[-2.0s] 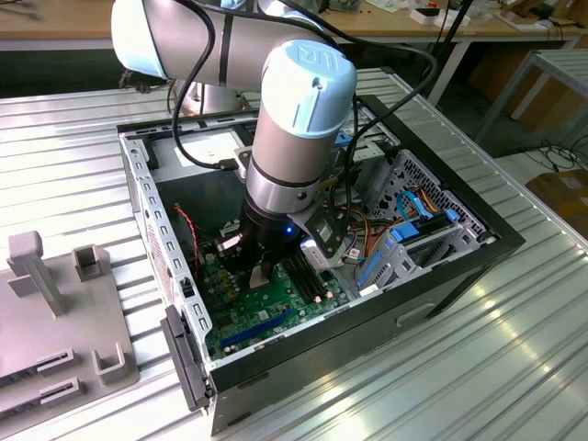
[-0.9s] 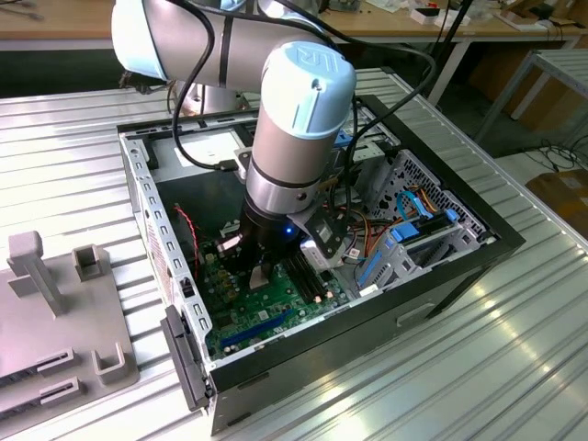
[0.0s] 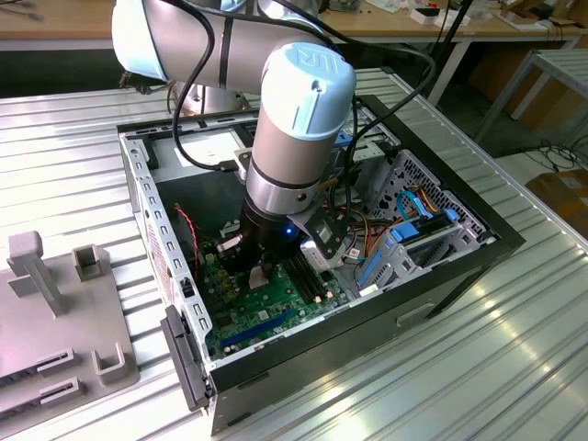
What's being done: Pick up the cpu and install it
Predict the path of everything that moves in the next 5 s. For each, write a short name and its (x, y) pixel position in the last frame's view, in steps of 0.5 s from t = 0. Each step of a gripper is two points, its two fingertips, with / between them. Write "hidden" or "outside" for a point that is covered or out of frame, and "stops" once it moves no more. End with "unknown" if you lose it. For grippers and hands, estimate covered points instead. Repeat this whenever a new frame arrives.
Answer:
gripper: (266, 273)/(246, 279) (267, 272)/(245, 279) (268, 267)/(245, 275) (268, 265)/(245, 272) (258, 269)/(255, 269) (257, 269)/(257, 269) (257, 269)/(257, 269) (257, 269)/(257, 269) (258, 266)/(257, 266) (259, 262)/(258, 262) (264, 258)/(264, 259)

